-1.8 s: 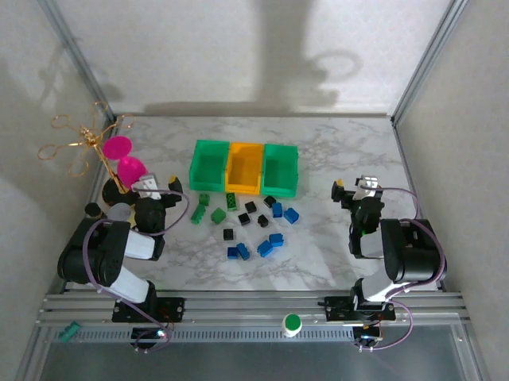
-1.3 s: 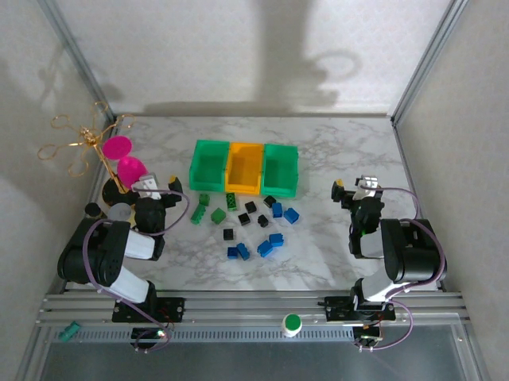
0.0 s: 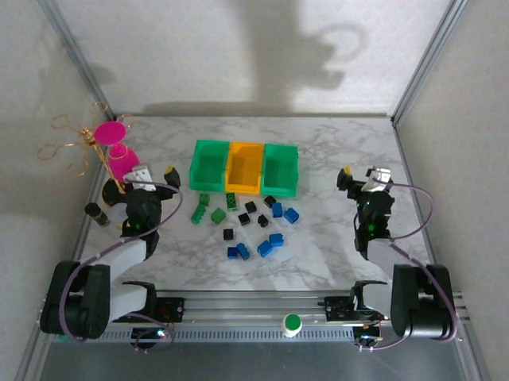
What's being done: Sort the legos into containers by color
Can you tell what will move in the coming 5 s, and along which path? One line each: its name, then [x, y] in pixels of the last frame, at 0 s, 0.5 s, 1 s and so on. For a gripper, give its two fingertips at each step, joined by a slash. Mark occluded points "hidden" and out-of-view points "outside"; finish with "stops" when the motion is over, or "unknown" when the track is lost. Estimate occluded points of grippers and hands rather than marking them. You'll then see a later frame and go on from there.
gold wire glass rack: [100, 160] [104, 158] [108, 156] stops
pink plastic wine glass: [119, 153] [127, 148] [134, 142] [142, 141] [143, 146] [143, 151] stops
robot's left gripper: [140, 174]/[168, 168] [158, 163]/[182, 159] [169, 169]/[191, 166] [179, 175]/[202, 174] [186, 176]/[210, 178] [197, 179]/[222, 182] [183, 174]/[209, 170] [195, 182]/[221, 179] [200, 185]/[227, 183] [203, 185]/[229, 183] [209, 177]/[235, 175]
robot's right gripper: [348, 168]/[376, 173] [353, 161]/[377, 173] [353, 162]/[377, 175] [354, 161]/[378, 175] [329, 161]/[355, 170] [300, 187]/[326, 191] [286, 208]/[312, 208] [284, 219]/[303, 216] [287, 216]/[298, 214] [289, 211]/[297, 210] [286, 185]/[294, 184]

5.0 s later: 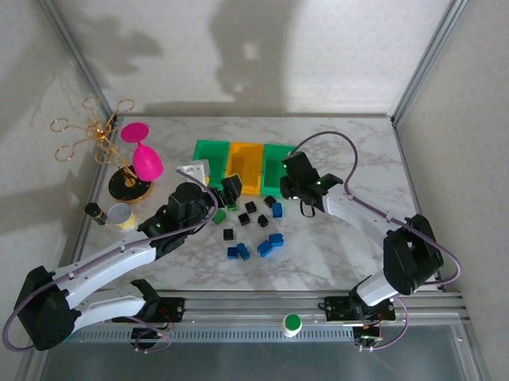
robot's left gripper: [209, 177]/[235, 175] [214, 177]/[241, 175] [214, 175]/[241, 172] [214, 174]/[241, 172] [216, 175]/[242, 173] [214, 186]/[239, 185] [213, 195]/[238, 193] [212, 195]/[237, 192] [213, 196]/[238, 194] [215, 189]/[241, 186] [214, 184]/[240, 181]
robot's right gripper: [286, 185]/[294, 185] [278, 172]/[286, 172] [274, 166]/[282, 165] [273, 166]/[283, 165] [277, 156]/[289, 156] [278, 188]/[294, 188] [274, 210]/[291, 210] [270, 209]/[284, 208] [272, 208]/[281, 208] [273, 186]/[282, 186] [273, 172]/[282, 172]

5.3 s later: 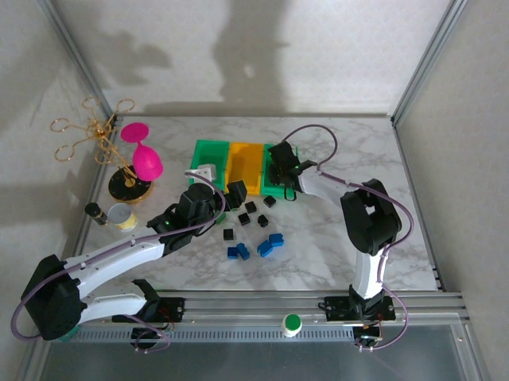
robot's left gripper: [214, 185]/[240, 182] [215, 185]/[241, 182] [216, 183]/[242, 180] [215, 195]/[239, 193] [215, 207]/[239, 206] [213, 207]/[238, 205] [213, 207]/[238, 205] [214, 208]/[238, 206] [217, 198]/[242, 196] [213, 185]/[238, 182] [211, 184]/[237, 180]
robot's right gripper: [276, 174]/[284, 175] [274, 174]/[284, 174] [276, 162]/[288, 163] [277, 205]/[293, 204] [271, 236]/[290, 234] [268, 236]/[286, 235] [270, 236]/[284, 235] [271, 235]/[284, 234] [273, 204]/[286, 204] [277, 164]/[290, 164] [275, 157]/[288, 157]

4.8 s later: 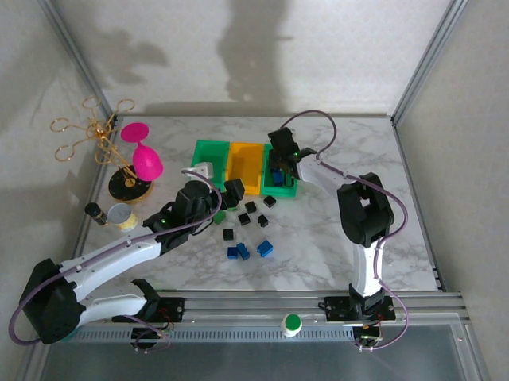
robot's left gripper: [212, 185]/[238, 180] [211, 184]/[237, 179] [212, 184]/[237, 179] [211, 187]/[235, 183] [207, 203]/[229, 198] [201, 208]/[225, 203] [200, 209]/[223, 203] [199, 208]/[223, 203] [204, 199]/[229, 194] [212, 189]/[238, 185] [214, 189]/[240, 184]
robot's right gripper: [276, 158]/[288, 159] [272, 155]/[286, 156] [272, 147]/[287, 148] [274, 170]/[290, 170] [267, 216]/[285, 214] [257, 245]/[276, 240] [258, 252]/[273, 246] [260, 249]/[272, 244] [266, 211]/[279, 210] [270, 169]/[283, 170] [272, 171]/[285, 172]

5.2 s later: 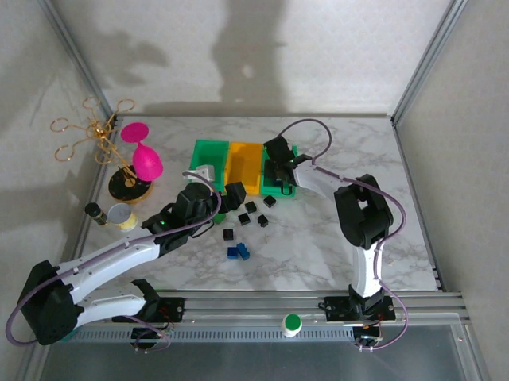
robot's left gripper: [215, 189]/[240, 184] [214, 188]/[240, 184] [214, 188]/[239, 184] [214, 187]/[239, 182] [203, 196]/[227, 191] [192, 209]/[216, 203] [190, 211]/[214, 204] [189, 211]/[213, 204] [190, 210]/[213, 203] [198, 203]/[223, 197] [208, 192]/[233, 186]
robot's right gripper: [271, 170]/[284, 170] [270, 164]/[285, 164] [271, 163]/[286, 163] [273, 157]/[287, 158] [255, 205]/[270, 201] [238, 253]/[252, 244] [239, 258]/[250, 251] [243, 256]/[250, 251] [247, 250]/[252, 246] [273, 202]/[280, 201] [277, 174]/[285, 173]

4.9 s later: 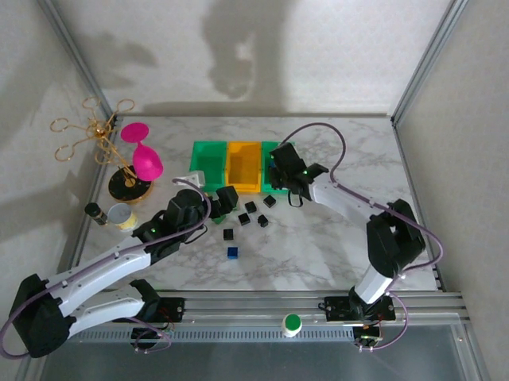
robot's left gripper: [207, 194]/[232, 188] [211, 190]/[235, 184] [209, 190]/[234, 183] [210, 190]/[234, 183] [210, 188]/[233, 183] [205, 204]/[228, 200] [194, 215]/[218, 208] [185, 217]/[210, 210] [182, 217]/[207, 209] [182, 216]/[207, 208] [183, 211]/[208, 203]
robot's right gripper: [276, 177]/[284, 177] [280, 165]/[287, 165] [277, 156]/[284, 156] [274, 153]/[285, 153] [270, 159]/[285, 158] [258, 215]/[276, 211] [236, 254]/[254, 245] [223, 257]/[242, 248] [231, 252]/[246, 246] [233, 251]/[243, 247] [232, 243]/[241, 239]

